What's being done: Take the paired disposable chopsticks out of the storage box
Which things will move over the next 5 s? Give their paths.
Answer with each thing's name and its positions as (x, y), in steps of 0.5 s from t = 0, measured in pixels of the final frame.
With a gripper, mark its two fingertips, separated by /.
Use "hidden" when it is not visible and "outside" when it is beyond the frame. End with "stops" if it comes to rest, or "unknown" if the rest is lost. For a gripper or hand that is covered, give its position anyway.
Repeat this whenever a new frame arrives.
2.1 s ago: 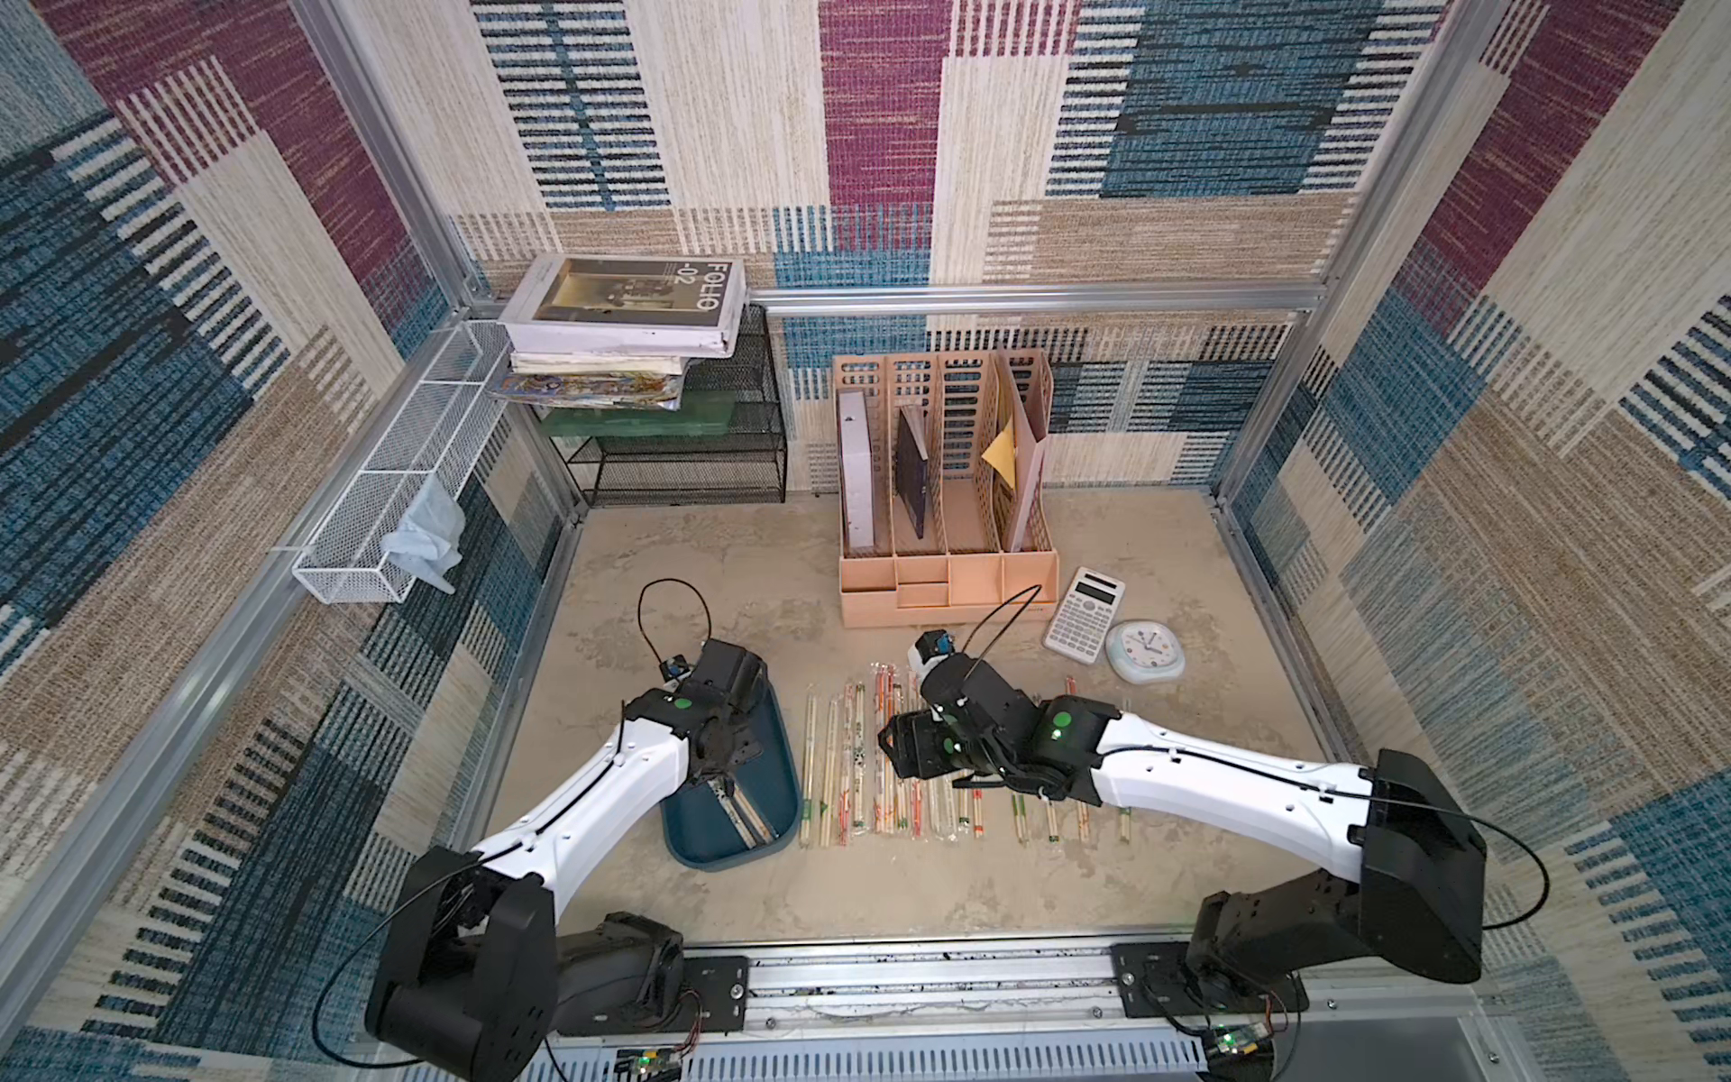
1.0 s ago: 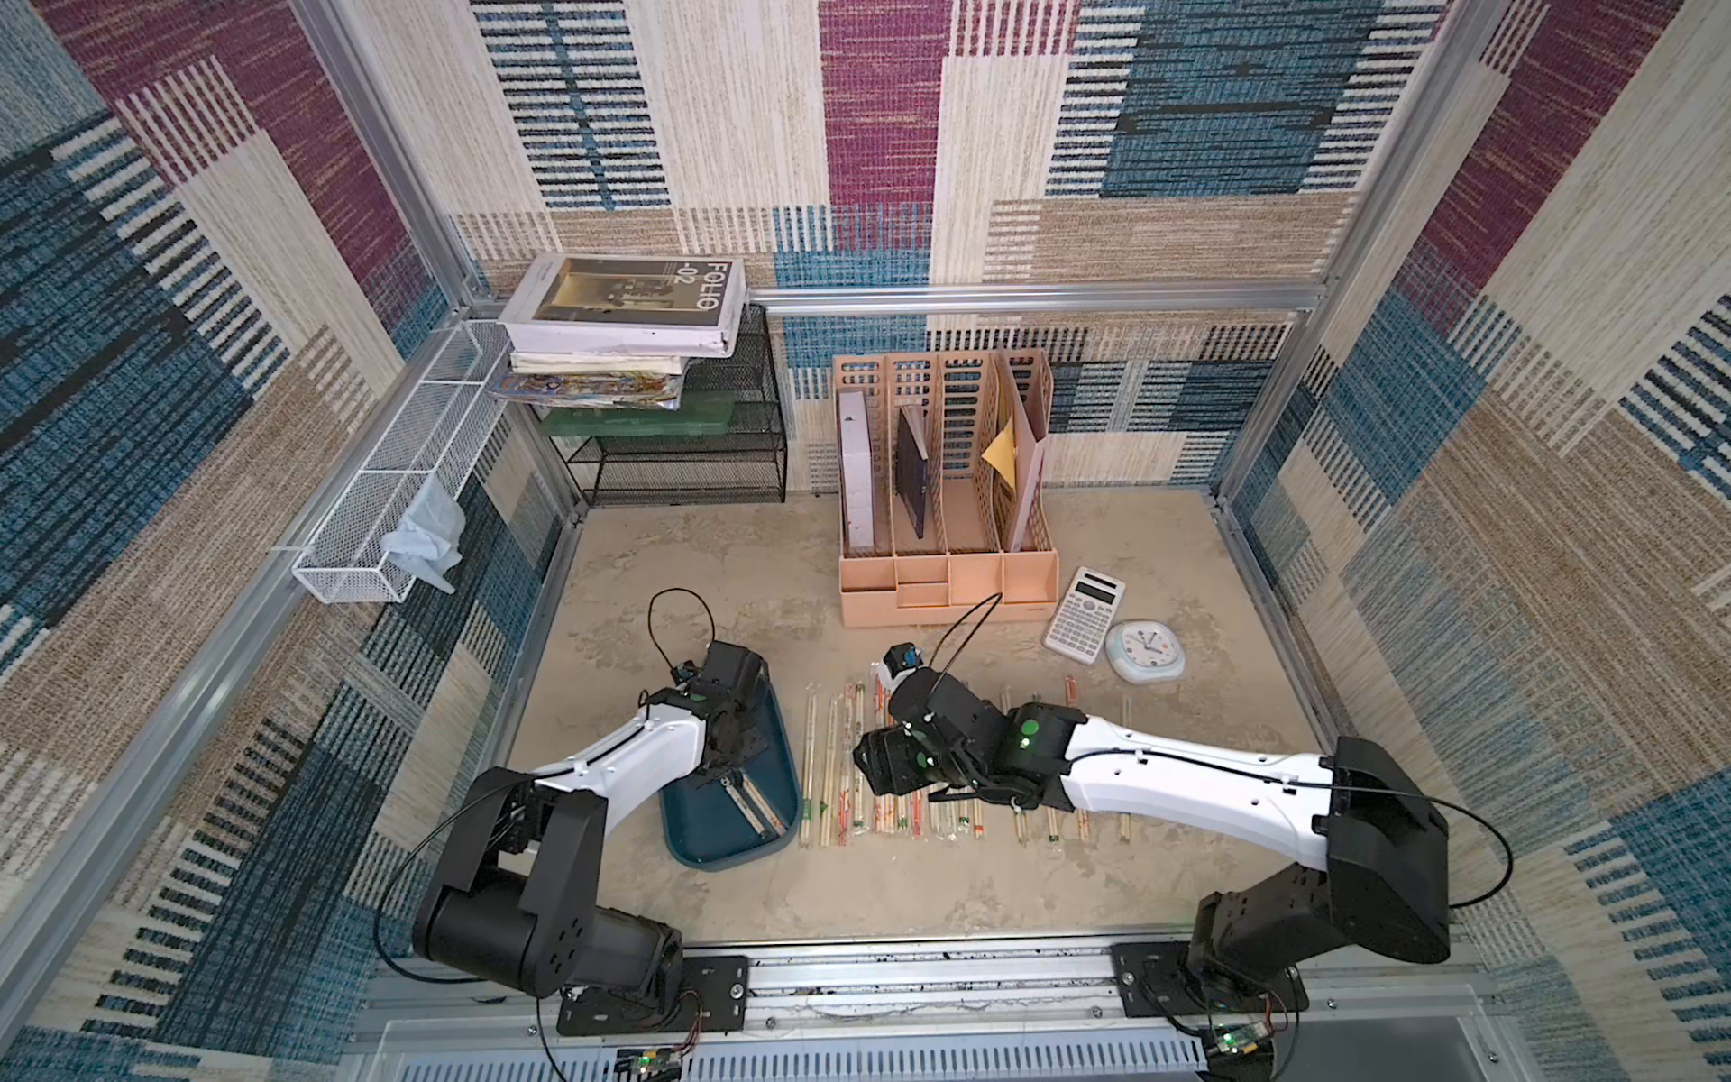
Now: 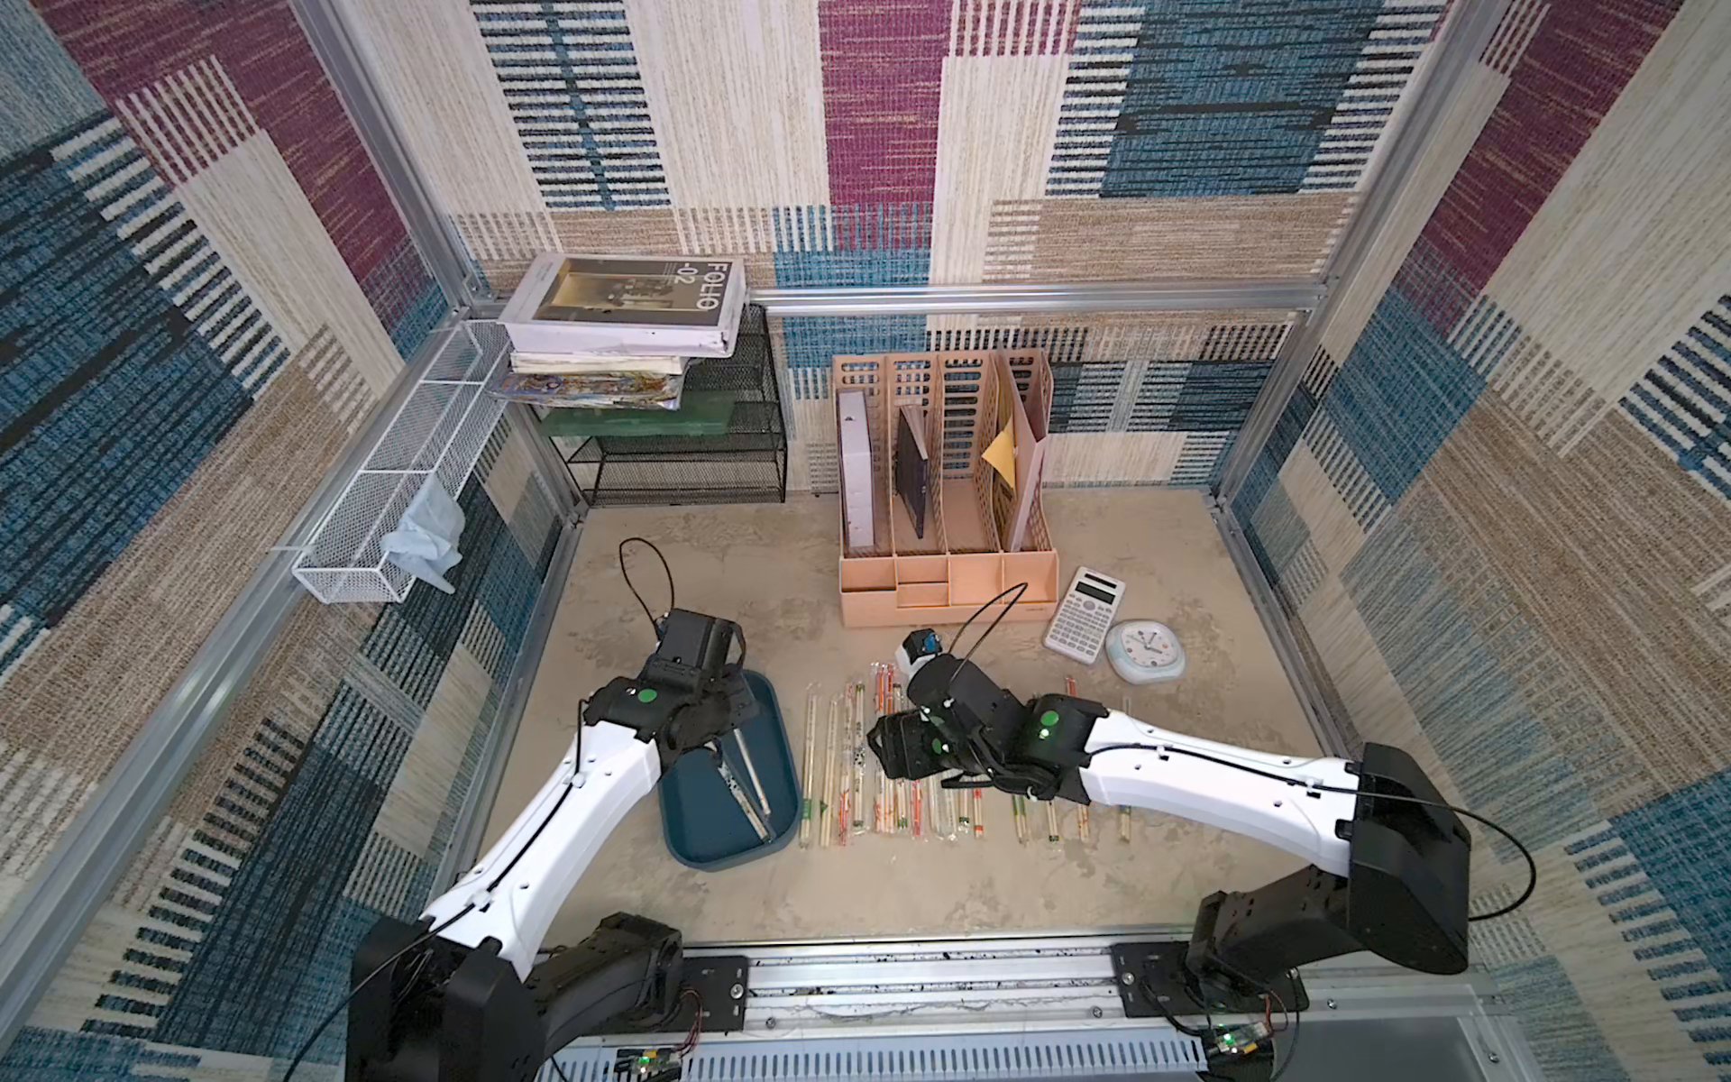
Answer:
wrapped chopstick pair: (747, 755) (853, 747) (960, 752) (1001, 761) stops
robot's left gripper: (728, 706)/(731, 704) (842, 692)/(845, 692) (975, 707)/(978, 707) (1000, 728)/(1004, 728) (979, 693)/(1015, 691) (795, 713)/(836, 702) (693, 782)/(734, 761) (707, 792)/(739, 774) (723, 773)/(730, 769) (711, 738)/(713, 737) (705, 727)/(722, 719)
robot's right gripper: (870, 738)/(920, 725) (952, 716)/(1002, 714) (1072, 709)/(1122, 724) (1069, 721)/(1118, 735) (1063, 723)/(1112, 736) (976, 734)/(1026, 732) (900, 740)/(951, 729) (894, 738)/(946, 727) (895, 736)/(947, 726) (897, 734)/(949, 724) (920, 723)/(972, 716)

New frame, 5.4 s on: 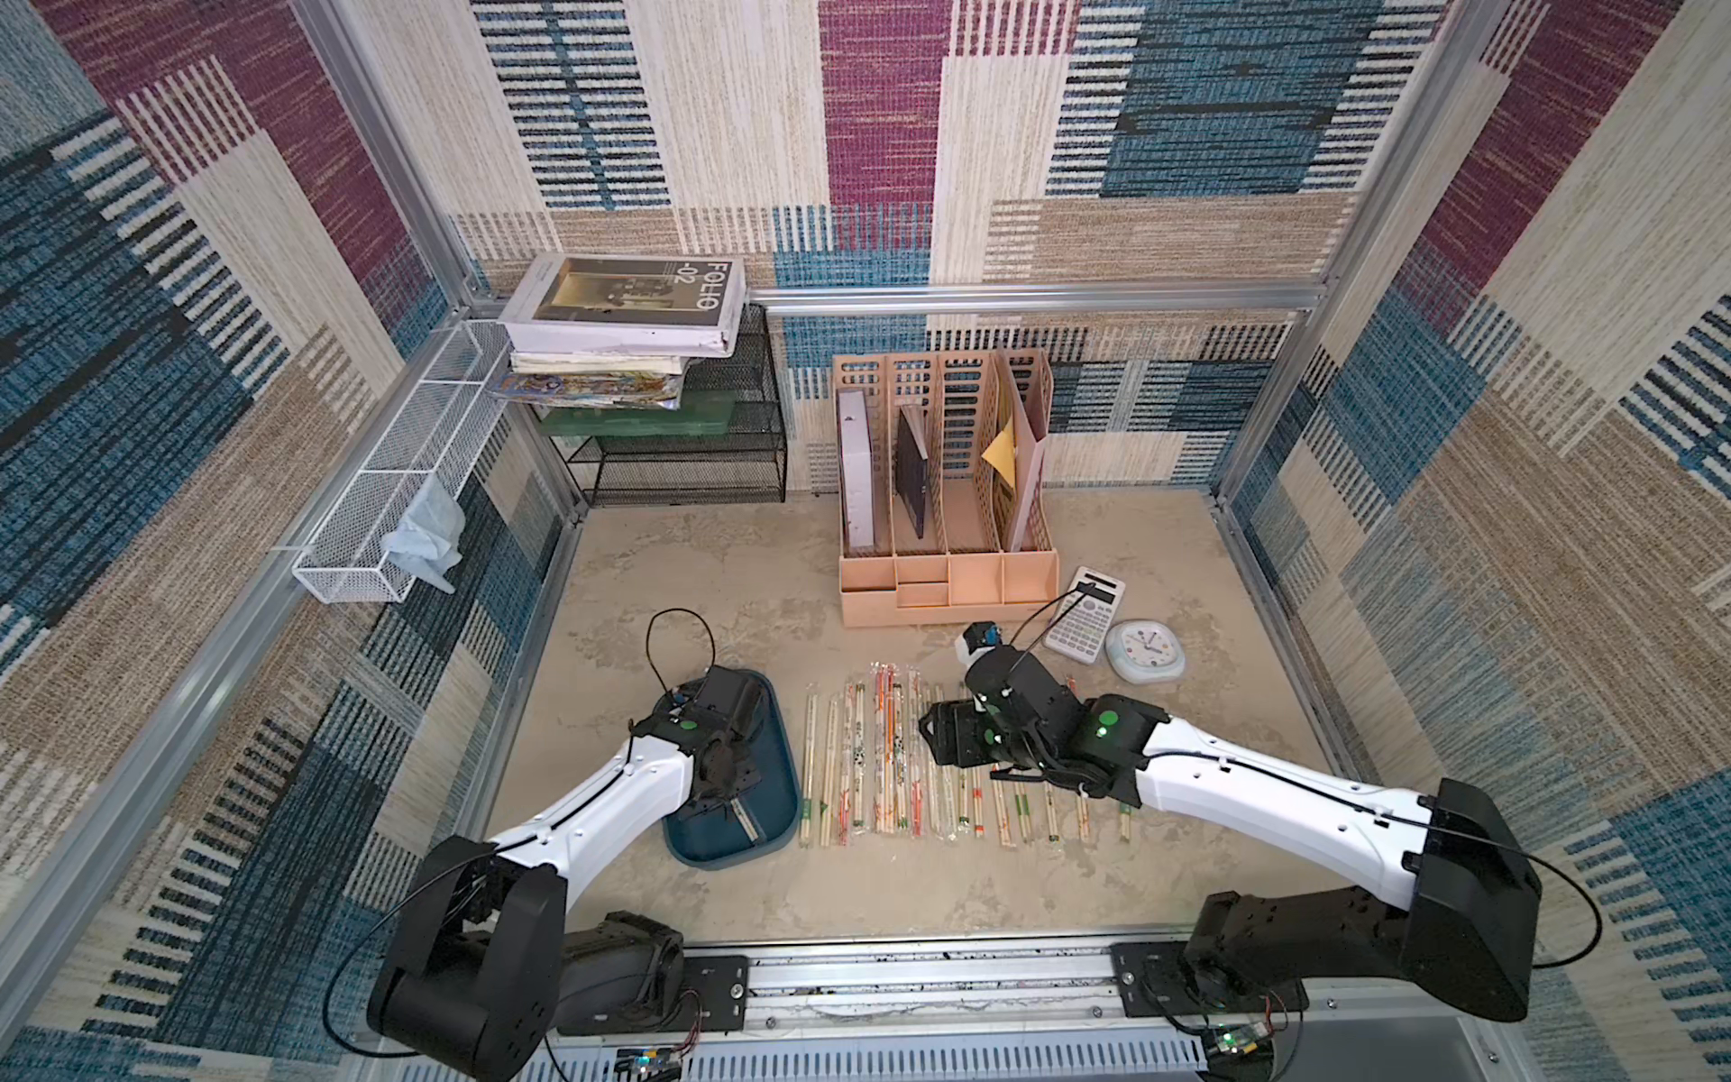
wrapped chopstick pair: (730, 784) (733, 784) (743, 780) (782, 756) (824, 756) (843, 766) stops
robot's left gripper: (708, 793)/(735, 778) (722, 771)/(728, 767) (723, 765)/(725, 764) (744, 700)/(746, 700) (823, 719)/(826, 719) (816, 747)/(821, 748) (815, 722)/(847, 724) (748, 692)/(826, 690) (626, 661)/(711, 645) (617, 672)/(696, 666) (659, 660)/(726, 659)
robot's right gripper: (921, 726)/(972, 718) (920, 724)/(971, 716) (919, 722)/(970, 715) (921, 723)/(973, 716) (941, 715)/(992, 711) (943, 717)/(994, 713) (949, 708)/(1001, 705) (1028, 657)/(1096, 668) (1196, 593)/(1273, 627) (1161, 645)/(1232, 665) (1131, 639)/(1200, 644)

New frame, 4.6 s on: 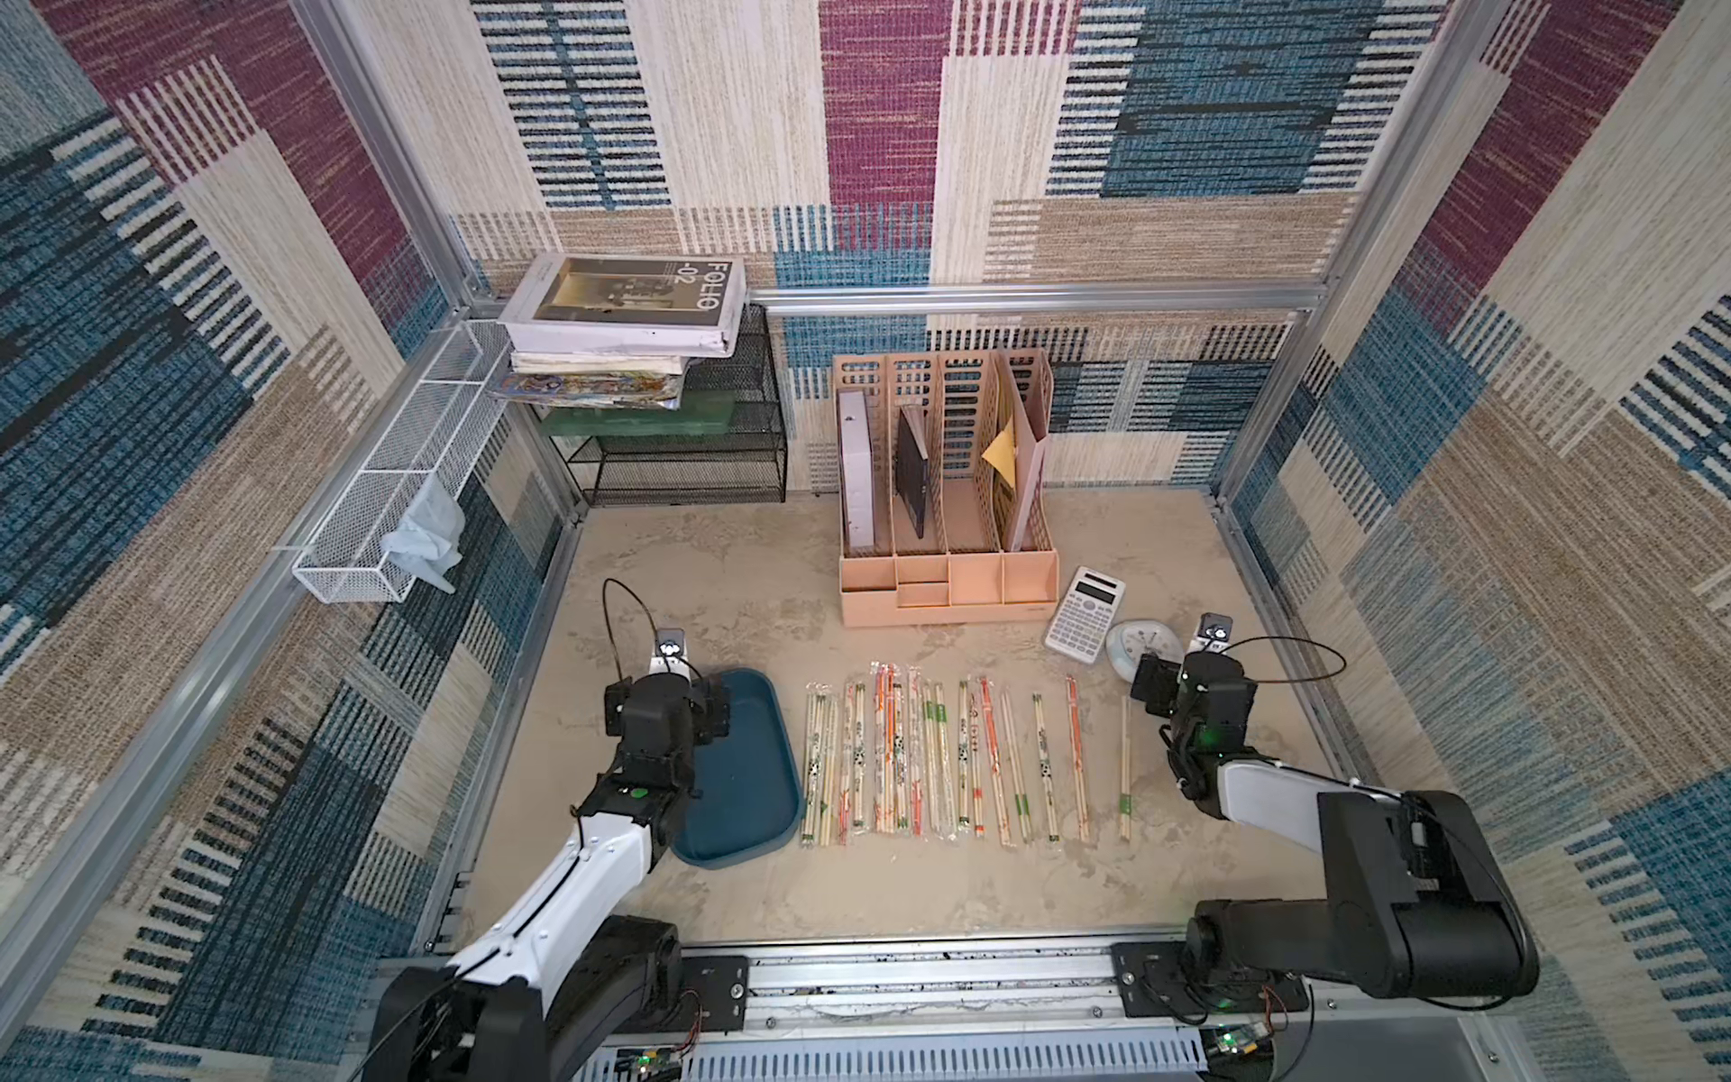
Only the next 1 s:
teal storage box: (730, 768) (724, 734) (722, 730)
robot's left gripper: (634, 678)/(709, 676) (658, 654)/(725, 653) (662, 648)/(727, 646)
robot's right gripper: (1155, 654)/(1225, 672) (1132, 636)/(1200, 640) (1126, 636)/(1194, 638)

